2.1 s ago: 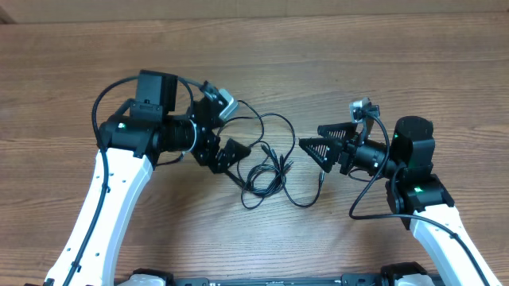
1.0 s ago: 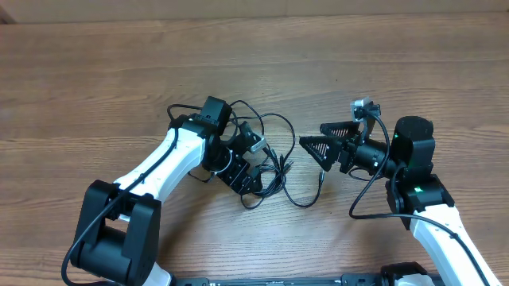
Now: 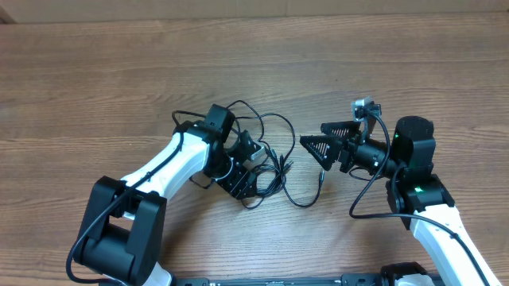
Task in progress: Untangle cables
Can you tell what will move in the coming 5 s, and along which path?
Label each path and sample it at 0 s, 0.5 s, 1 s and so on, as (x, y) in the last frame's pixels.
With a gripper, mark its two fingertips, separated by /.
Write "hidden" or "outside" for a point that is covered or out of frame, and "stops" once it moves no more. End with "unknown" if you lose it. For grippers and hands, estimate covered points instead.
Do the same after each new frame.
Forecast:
tangled black cables: (268, 161) (268, 161) (269, 155) (272, 126) (268, 115) (253, 131) (247, 149) stops
robot's left gripper: (239, 182)/(255, 195) (247, 188)/(247, 189) (264, 169)/(265, 169) (278, 73)/(278, 73) (269, 53)/(269, 53) (253, 46)/(253, 46) (150, 104)/(195, 93) (158, 117)/(200, 109) stops
robot's right gripper: (303, 139)/(321, 126) (303, 139)/(321, 126) (303, 139)/(321, 127) (303, 140)/(322, 129) (303, 140)/(322, 129) (303, 140)/(322, 129) (303, 140)/(322, 129) (300, 154)/(318, 145) (257, 178)/(275, 173) (253, 172)/(277, 181) (251, 173)/(276, 185)

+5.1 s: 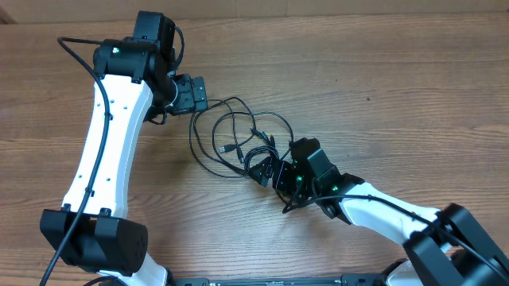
tangled black cables: (247, 149) (247, 149) (247, 149) (247, 149) (247, 148) (247, 147) (243, 145) (241, 145) (234, 145) (237, 137) (241, 131)
robot's left gripper: (159, 114)/(202, 105) (159, 114)/(202, 105) (159, 114)/(202, 105) (159, 114)/(201, 105) (159, 114)/(202, 105) (159, 114)/(202, 105) (159, 114)/(202, 105) (159, 114)/(202, 105) (159, 114)/(202, 106) (159, 114)/(201, 105) (185, 103)/(224, 98)
robot's right gripper: (252, 173)/(277, 186) (253, 174)/(272, 184) (247, 168)/(271, 177) (242, 174)/(267, 183) (243, 172)/(268, 183) (249, 160)/(271, 169) (254, 160)/(266, 166) (261, 161)/(261, 161) (251, 156)/(252, 156) (259, 132)/(259, 132) (262, 125)/(262, 125)

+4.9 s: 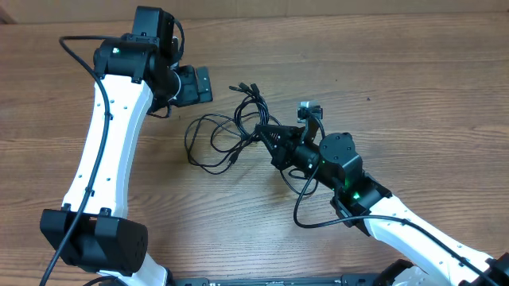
tangled black cables: (240, 133) (244, 123) (239, 129) (237, 130) (237, 132) (235, 133) (231, 137) (236, 142) (242, 146) (246, 146) (243, 142)
robot's left gripper: (168, 103)/(209, 94) (233, 108)/(257, 120) (230, 92)/(253, 109) (237, 98)/(253, 110) (249, 105)/(249, 105) (240, 96)/(240, 96) (230, 100)/(230, 100) (250, 111)/(250, 111) (250, 109)/(250, 109) (241, 102)/(241, 102) (227, 98)/(228, 98)
robot's right gripper: (261, 127)/(261, 127) (268, 112)/(268, 112) (260, 121)/(260, 121) (261, 119)/(261, 119) (262, 120)/(262, 120) (265, 125)/(265, 124) (259, 126)/(273, 123) (267, 121)/(275, 118) (271, 122)/(272, 122) (269, 124)/(269, 124) (266, 126)/(266, 126)

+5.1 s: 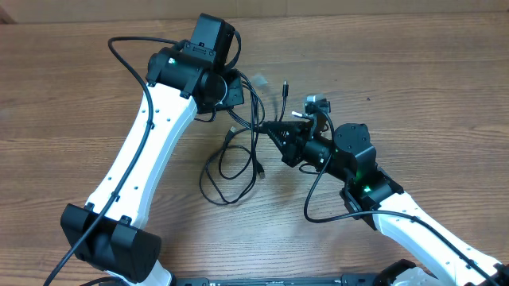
tangled black cables: (242, 141) (239, 141) (244, 143) (243, 144) (239, 140) (236, 137) (247, 103) (179, 99) (171, 103) (220, 125) (208, 126)
robot's left gripper: (226, 98)/(227, 98) (221, 100)/(222, 100) (246, 109)/(246, 109) (236, 104)/(236, 104) (220, 100)/(220, 100) (217, 97)/(217, 97) (212, 70)/(212, 70) (95, 53)/(96, 53) (143, 58)/(143, 58) (211, 95)/(216, 96) (197, 103)/(236, 111)
robot's right gripper: (267, 125)/(267, 125) (264, 124)/(278, 121) (269, 123)/(273, 122) (271, 124)/(271, 124) (263, 130)/(277, 126) (257, 134)/(282, 125) (251, 140)/(273, 126) (252, 141)/(273, 127) (252, 141)/(274, 126) (273, 133)/(297, 125) (274, 136)/(299, 128)

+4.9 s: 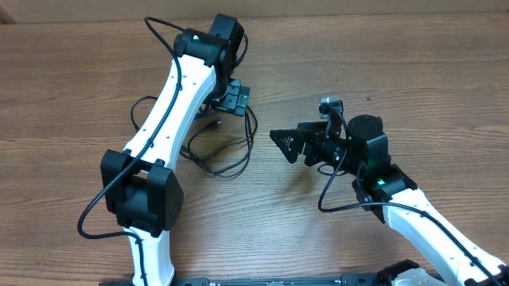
robot's left gripper: (197, 102)/(236, 111) (194, 99)/(234, 100) (157, 86)/(196, 75) stops
robot's right gripper: (274, 134)/(298, 126) (276, 140)/(302, 133) (267, 118)/(294, 117) (259, 106)/(286, 98) (236, 95)/(262, 74) (232, 101)/(252, 83) (234, 103)/(250, 89) (235, 103)/(250, 93) (241, 108)/(253, 103) (245, 115)/(251, 113) (248, 116)/(248, 116)

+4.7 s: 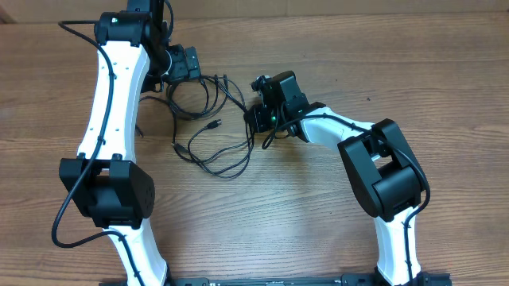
robot's right gripper: (248, 116)/(249, 116) (250, 115)/(251, 115) (250, 112)/(264, 108) (251, 119)/(265, 115) (248, 127)/(251, 126) (244, 130)/(256, 127) (249, 126)/(250, 126) (250, 111)/(251, 111) (276, 87)/(283, 85) (265, 130)/(289, 123) (261, 142)/(284, 135)

